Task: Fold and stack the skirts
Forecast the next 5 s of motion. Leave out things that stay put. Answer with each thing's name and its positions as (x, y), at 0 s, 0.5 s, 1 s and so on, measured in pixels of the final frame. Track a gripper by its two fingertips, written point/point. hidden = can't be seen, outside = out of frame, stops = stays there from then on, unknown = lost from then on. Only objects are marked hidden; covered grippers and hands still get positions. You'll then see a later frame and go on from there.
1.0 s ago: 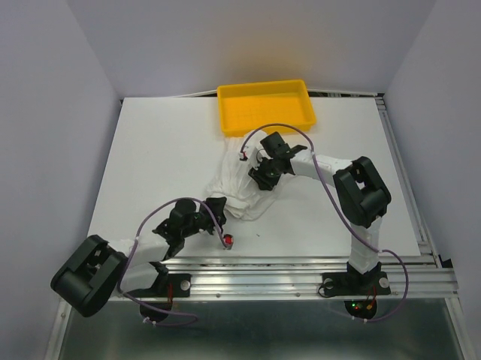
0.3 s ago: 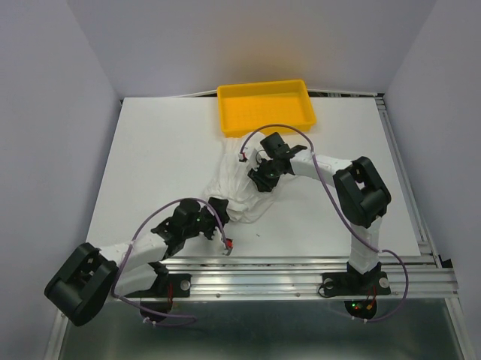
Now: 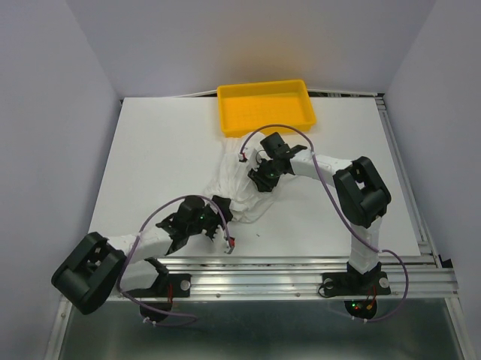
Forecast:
white pleated skirt: (244, 181) (246, 181) (248, 183) (249, 195) (239, 211) (235, 212) (234, 214) (233, 216) (231, 220) (230, 217) (230, 217)
robot's left gripper: (230, 200)/(222, 218) (231, 203)/(228, 209) (223, 216)/(223, 216) (222, 221)/(222, 222) (236, 204)/(236, 205) (243, 193)/(242, 193) (239, 189)/(239, 190) (238, 192)/(237, 192) (239, 197)/(238, 201) (242, 151)/(245, 166) (217, 181)/(223, 188)
robot's right gripper: (259, 192)/(262, 186) (258, 192)/(261, 186) (261, 151)/(273, 142) (247, 172)/(256, 166) (237, 200)/(242, 194) (237, 203)/(241, 199) (237, 201)/(238, 200) (235, 203)/(238, 201) (243, 167)/(254, 162) (272, 145)/(284, 142) (242, 210)/(246, 205)

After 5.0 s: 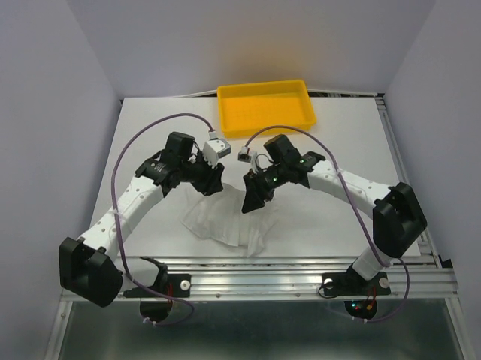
white pleated skirt: (230, 217) (229, 218) (237, 196) (236, 196) (237, 190) (189, 163) (167, 135) (167, 121) (167, 114) stops
robot's left gripper: (217, 182)/(223, 188) (224, 200)/(232, 205) (224, 181)/(236, 186) (224, 168)/(246, 175) (226, 185)/(248, 189) (178, 164)/(200, 165) (161, 133)/(181, 140) (163, 118)/(182, 125) (164, 104)/(184, 111) (136, 40)/(163, 46) (163, 102)/(188, 112)
robot's right gripper: (242, 210)/(245, 205) (254, 209)/(260, 206) (280, 182)/(291, 179) (281, 175)/(300, 171) (286, 175)/(305, 171) (288, 173)/(308, 169) (290, 177)/(310, 172) (290, 176)/(310, 172) (290, 176)/(309, 172) (292, 168)/(312, 163) (297, 178)/(317, 171)

